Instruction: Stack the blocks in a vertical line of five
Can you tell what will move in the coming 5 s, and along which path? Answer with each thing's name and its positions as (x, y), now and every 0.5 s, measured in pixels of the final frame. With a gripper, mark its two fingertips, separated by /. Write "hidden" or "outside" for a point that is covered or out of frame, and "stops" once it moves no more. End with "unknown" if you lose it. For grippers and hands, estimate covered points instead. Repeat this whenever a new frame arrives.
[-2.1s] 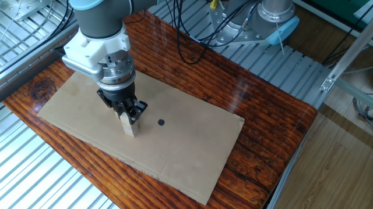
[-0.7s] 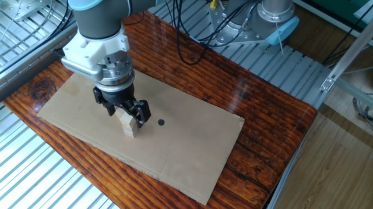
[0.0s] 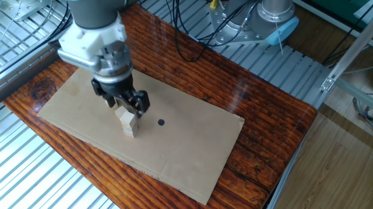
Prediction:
gripper: (139, 116)/(114, 106) (131, 98)/(105, 90) (122, 86)/(95, 82) (124, 87)/(97, 88) (127, 100)/(102, 103) (126, 106)/(101, 111) (130, 107)/(108, 112) (134, 107)/(112, 113) (134, 112)/(114, 117) (130, 114)/(116, 118) (125, 115)/(118, 117)

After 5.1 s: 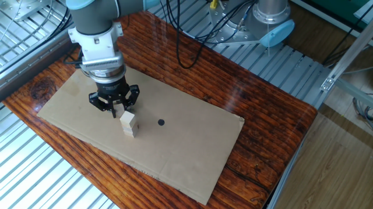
pale wooden cube: (119, 110) (119, 103) (119, 100) (119, 98) (119, 101) (118, 104) (119, 107) (121, 110) (122, 112) stops
gripper: (125, 114)/(118, 116) (123, 109)/(120, 110) (123, 101)/(122, 101) (118, 103)/(118, 103) (113, 102)/(112, 102) (115, 106)/(115, 106) (118, 111)/(118, 111) (120, 113)/(120, 113) (122, 115)/(122, 115) (121, 118)/(121, 118) (121, 118)/(121, 118)

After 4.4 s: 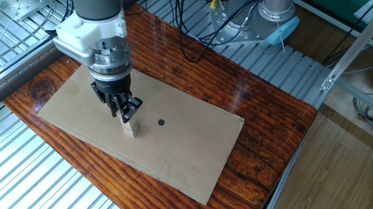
gripper: (121, 117)/(121, 117) (121, 118)/(121, 118) (123, 118)/(122, 118) (125, 118)/(119, 115) (125, 119)/(117, 115) (126, 120)/(116, 116) (126, 121)/(116, 116) (129, 122)/(114, 115) (130, 122)/(114, 115) (133, 122)/(117, 116) (136, 122)/(120, 115)

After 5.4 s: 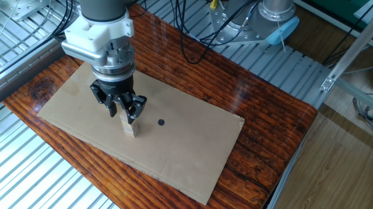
pale wooden cube: (111, 102) (111, 102) (111, 102) (111, 102) (111, 102) (111, 102) (111, 101) (110, 93) (106, 88) (99, 86) (97, 85)
gripper: (131, 121)/(114, 114) (134, 121)/(116, 115) (135, 116)/(117, 110) (119, 99)/(99, 94) (113, 92)/(90, 91) (120, 98)/(97, 100) (117, 103)/(108, 104) (114, 101)/(113, 101) (110, 90)/(109, 90) (101, 95)/(101, 95) (95, 82)/(95, 82)

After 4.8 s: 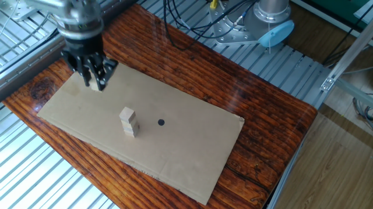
pale wooden cube: (96, 84) (99, 87) (103, 91) (109, 96) (113, 99) (115, 101) (115, 103) (117, 105) (119, 108) (120, 109) (122, 110)
gripper: (96, 87)/(96, 86) (97, 83)/(97, 83) (102, 93)/(101, 93) (107, 98)/(107, 98) (112, 100)/(111, 100) (115, 104)/(114, 104) (113, 104)/(113, 104) (117, 108)/(116, 108) (117, 110)/(117, 110) (119, 111)/(118, 111) (120, 112)/(120, 112)

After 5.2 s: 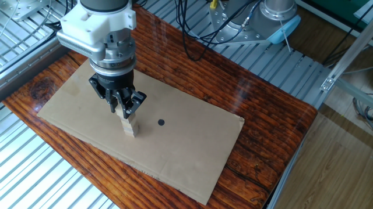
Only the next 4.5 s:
gripper: (121, 113)/(121, 112) (121, 113)/(121, 113) (122, 113)/(121, 113) (123, 113)/(120, 112) (125, 114)/(119, 111) (127, 114)/(117, 110) (131, 115)/(115, 109) (133, 116)/(113, 109) (126, 112)/(112, 107) (104, 102)/(103, 101)

